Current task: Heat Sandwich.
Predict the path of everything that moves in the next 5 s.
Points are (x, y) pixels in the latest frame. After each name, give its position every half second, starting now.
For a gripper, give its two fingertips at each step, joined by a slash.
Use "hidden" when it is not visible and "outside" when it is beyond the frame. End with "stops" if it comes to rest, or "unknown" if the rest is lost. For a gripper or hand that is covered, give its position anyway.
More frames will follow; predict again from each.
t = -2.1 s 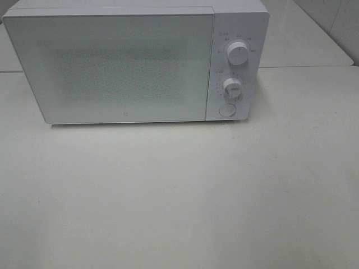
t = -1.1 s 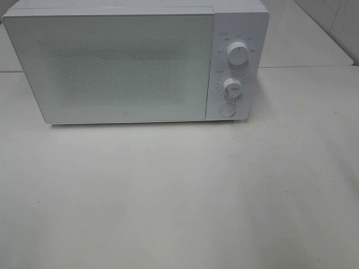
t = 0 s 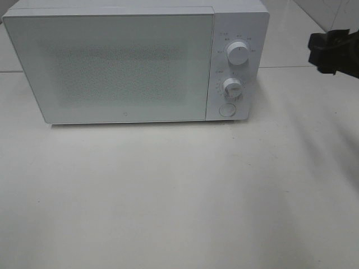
black robot gripper: (312, 40)/(317, 39) (270, 66)/(274, 65) (238, 92)/(243, 91) (233, 106)/(237, 106) (232, 111)/(236, 112) (238, 109)/(240, 113) (243, 113)/(244, 118) (243, 124)/(243, 128) (237, 120)/(237, 124) (233, 113)/(233, 117) (229, 109)/(229, 113)

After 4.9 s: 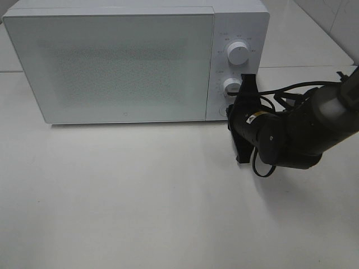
white microwave door: (116, 68) (115, 72) (112, 80) (109, 89) (83, 109) (49, 133) (47, 135) stops
black robot gripper: (229, 109)/(229, 113) (227, 108)/(227, 111) (226, 107)/(226, 111) (225, 107)/(225, 111) (225, 107)/(225, 111) (225, 106)/(225, 110) (225, 106)/(225, 110) (221, 107)/(225, 118) (214, 109)/(224, 129) (207, 110)/(223, 140) (212, 110)/(225, 145)

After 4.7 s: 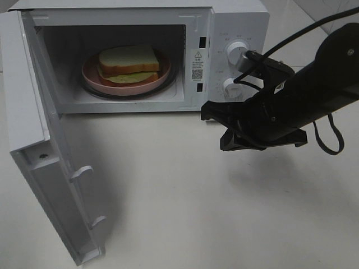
black robot gripper: (204, 111)/(222, 143) (216, 110)/(227, 146) (229, 111)/(234, 151) (243, 116)/(246, 160) (246, 122)/(249, 168) (216, 106)/(220, 147) (186, 90)/(190, 126) (167, 82)/(172, 116) (154, 77)/(158, 108) (148, 76)/(151, 106) (142, 75)/(144, 104)

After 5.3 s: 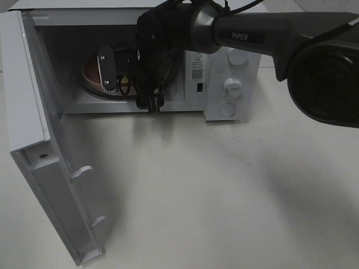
pink plate: (126, 73) (127, 74) (133, 69) (133, 74) (130, 76) (124, 79) (129, 84) (143, 96) (161, 105) (184, 111) (221, 122)
sandwich: (128, 65) (128, 67) (134, 63) (134, 67) (132, 69) (126, 73) (130, 78) (143, 91) (161, 99) (188, 103) (227, 113)
black robot gripper: (138, 76)/(139, 103) (136, 90)/(137, 96) (140, 86)/(141, 91) (142, 90)/(143, 96) (141, 92)/(142, 98) (140, 93)/(141, 99) (152, 99)/(154, 105) (171, 112)/(174, 118) (195, 123)/(196, 129) (225, 134)/(223, 142) (266, 151)/(264, 159)

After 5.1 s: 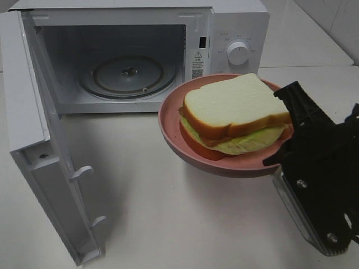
pink plate: (229, 124) (280, 118) (310, 115) (341, 113) (358, 109) hidden hidden hidden (358, 165) stops
sandwich: (236, 115) (283, 109) (312, 106) (342, 103) (358, 99) hidden hidden hidden hidden hidden (358, 160)
black robot gripper: (275, 155)/(273, 163) (318, 154)/(320, 162) outside outside outside (358, 165)/(358, 172) (358, 161)/(358, 168) (354, 165)/(353, 171) (349, 172)/(346, 179) (345, 176)/(340, 184) (346, 172)/(329, 185)

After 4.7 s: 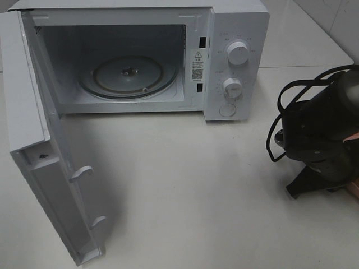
black robot gripper: (344, 177)/(338, 186) (348, 168)/(324, 184) (355, 155)/(325, 168) (358, 147)/(328, 157) outside outside outside outside outside outside outside

